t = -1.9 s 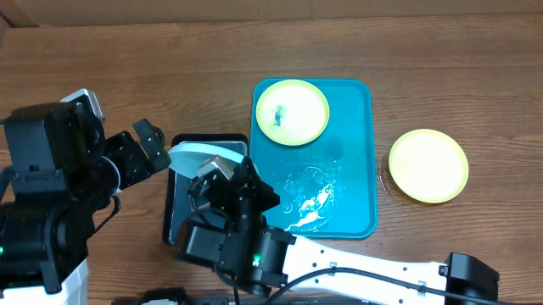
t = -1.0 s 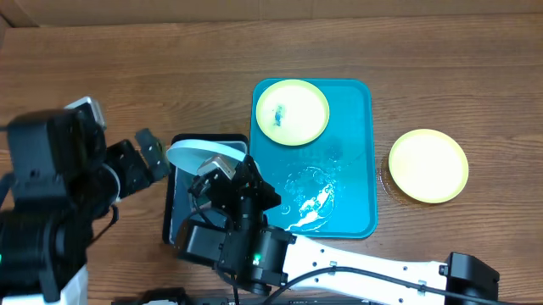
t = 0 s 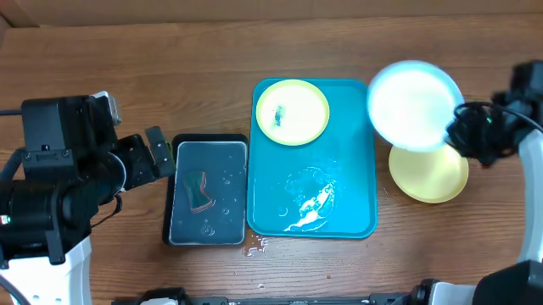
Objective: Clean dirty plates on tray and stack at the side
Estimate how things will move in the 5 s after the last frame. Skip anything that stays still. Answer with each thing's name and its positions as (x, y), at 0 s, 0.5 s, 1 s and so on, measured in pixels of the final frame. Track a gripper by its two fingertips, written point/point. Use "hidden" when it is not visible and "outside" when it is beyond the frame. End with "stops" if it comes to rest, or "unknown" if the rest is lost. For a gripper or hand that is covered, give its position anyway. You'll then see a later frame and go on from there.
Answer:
light blue plate: (416, 106) (431, 156) (428, 164) stops
yellow plate: (292, 112) (292, 112) (292, 112) (293, 112) (305, 120) (305, 154) (302, 175) stops
green and orange sponge: (198, 191) (198, 191) (198, 191) (198, 191) (198, 191) (198, 191) (198, 192) (199, 194) (200, 187) (206, 171) (239, 172)
robot's left gripper: (117, 165)/(169, 146) (119, 163)/(171, 145) (118, 158)/(170, 140) (122, 162)/(174, 145) (124, 164)/(175, 146) (149, 180)/(191, 168) (158, 190)/(198, 179) (189, 199)/(207, 194) (200, 200)/(200, 200) (203, 174)/(203, 174) (239, 164)/(239, 164)
robot's right gripper: (444, 139)/(444, 139) (448, 185)/(460, 198) (350, 108)/(373, 111) (321, 114)/(343, 115) (340, 130)/(340, 130) (355, 153)/(355, 153) (334, 188)/(346, 192) (339, 181)/(357, 185) (351, 178)/(372, 184) (346, 183)/(365, 189) (338, 190)/(338, 190)

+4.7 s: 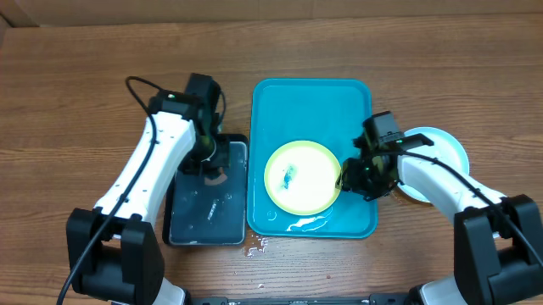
green and orange sponge: (215, 169) (255, 175) (296, 181) (294, 179) (291, 177) (288, 175) (286, 171) (312, 189) (282, 185) (243, 174) (202, 186)
robot's left gripper: (214, 171)/(215, 171) (272, 155)/(272, 155) (296, 188)/(296, 188) (269, 184)/(270, 184) (322, 178)/(322, 178) (284, 183)/(284, 183) (278, 180)/(278, 180) (321, 209)/(321, 209) (274, 199)/(274, 199) (245, 181)/(245, 181) (198, 201)/(199, 200)
robot's right gripper: (337, 187)/(353, 190) (338, 190)/(338, 190) stops

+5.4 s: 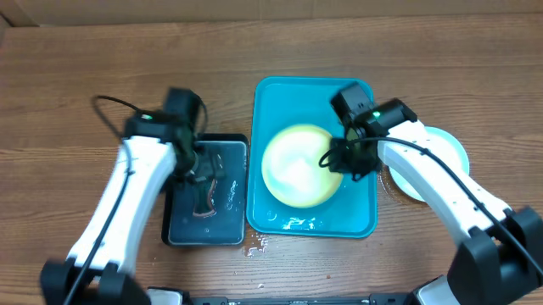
yellow plate: (303, 166) (237, 162) (212, 158) (213, 156) (214, 156) (214, 157) (214, 158) (278, 126) (387, 96) (445, 148) (429, 164)
robot's left gripper: (174, 187)/(216, 176) (108, 165)/(158, 140) (102, 174)/(155, 150) stops
robot's right gripper: (343, 170)/(343, 170) (270, 149)/(270, 149) (256, 156)/(256, 156) (257, 154)/(258, 154) (258, 154)/(258, 154) (259, 153)/(259, 153) (254, 149)/(254, 149) (284, 141)/(284, 141) (444, 128)/(444, 128) (462, 192)/(462, 192) (440, 141)/(454, 153)

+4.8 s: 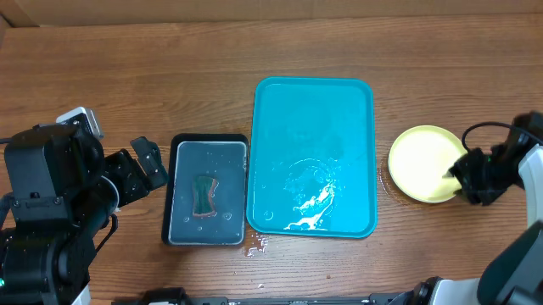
robot's left gripper: (103, 173)/(156, 149) (104, 177)/(157, 152) (104, 177)/(157, 153) (104, 177)/(157, 153) (104, 177)/(157, 153) (104, 177)/(157, 153) (104, 177)/(157, 153) (105, 178)/(158, 154) (120, 157)/(173, 151) (148, 174)/(196, 178) (162, 175)/(206, 178)
robot's right gripper: (444, 177)/(454, 191) (395, 134)/(423, 136) (375, 161)/(416, 155) (403, 160)/(454, 150) (400, 190)/(447, 184) (388, 177)/(432, 169) (383, 177)/(427, 167) stops

